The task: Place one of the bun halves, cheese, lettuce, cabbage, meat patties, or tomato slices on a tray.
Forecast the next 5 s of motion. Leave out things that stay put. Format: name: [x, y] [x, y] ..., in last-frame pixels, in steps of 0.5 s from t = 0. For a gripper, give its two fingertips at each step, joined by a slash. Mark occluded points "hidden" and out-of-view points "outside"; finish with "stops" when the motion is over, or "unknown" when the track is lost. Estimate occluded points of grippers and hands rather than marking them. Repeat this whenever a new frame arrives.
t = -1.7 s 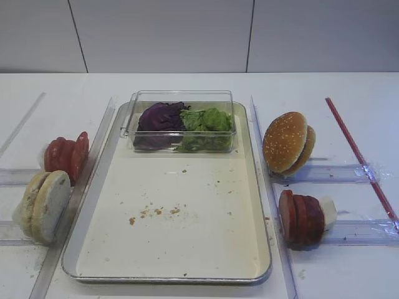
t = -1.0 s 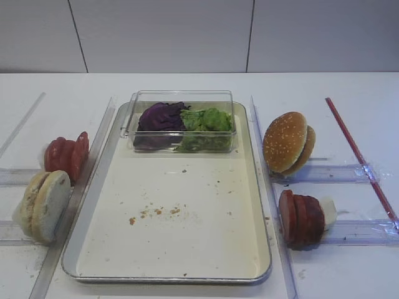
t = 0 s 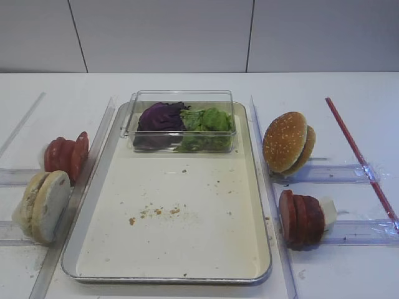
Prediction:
black robot gripper: outside outside outside outside outside [29, 192]/[0, 186] [56, 190]/[20, 183] [78, 187]/[38, 179] [87, 185]/[48, 176] [88, 185]/[49, 177] [85, 182]/[45, 174]

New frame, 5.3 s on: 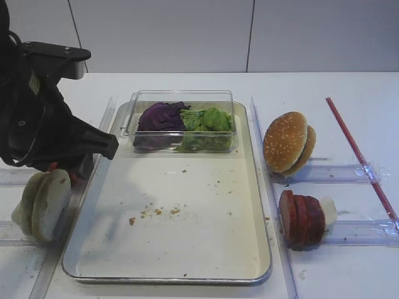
plain white bun half: [51, 206] [50, 206] [50, 208] [50, 210] [49, 211] [48, 211] [48, 210] [48, 204] [47, 198] [51, 191] [53, 188]
plain white bun half: [38, 204] [38, 204] [32, 206] [32, 208] [32, 209] [33, 209] [33, 208] [32, 202] [30, 197] [44, 193] [49, 192]
black robot gripper: [84, 179]/[44, 171] [82, 180]/[42, 173] [78, 198]/[36, 190] [65, 205]/[35, 198] [54, 205]/[34, 199] [52, 204]/[35, 199] [52, 203]/[35, 198] [51, 197]/[34, 191] [49, 190]/[33, 185] [51, 184]/[35, 179] [53, 182]/[37, 177]

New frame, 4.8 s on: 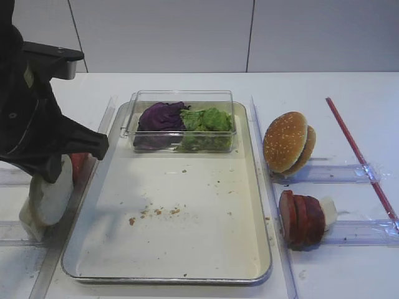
plain white bun half: [52, 189] [55, 188] [78, 174] [105, 166] [138, 164] [171, 163] [187, 186] [180, 195] [175, 196] [182, 215] [178, 201]
black robot gripper: [52, 183]/[36, 178] [55, 181]/[39, 176] [76, 169]/[62, 164] [101, 159]/[88, 157] [132, 155]/[120, 157] [163, 151]/[152, 156] [180, 173]/[169, 179] [173, 181]/[162, 186] [169, 183]/[158, 188] [171, 204]/[159, 208] [168, 191]/[156, 196]

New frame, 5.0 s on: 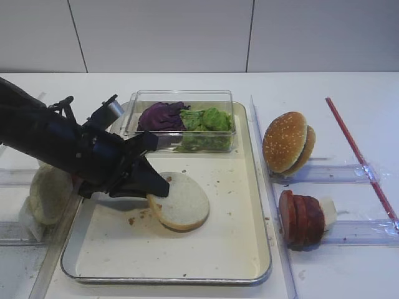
plain white bun half: [178, 201] [183, 205] stops
black robot gripper: [168, 191]/[156, 196] [175, 186]/[153, 198] [178, 184]/[151, 200] [180, 177]/[151, 192] [175, 158]/[145, 170] [147, 144]/[114, 148] [98, 142]/[59, 137] [55, 141]/[14, 133] [20, 133]/[0, 124] outside outside

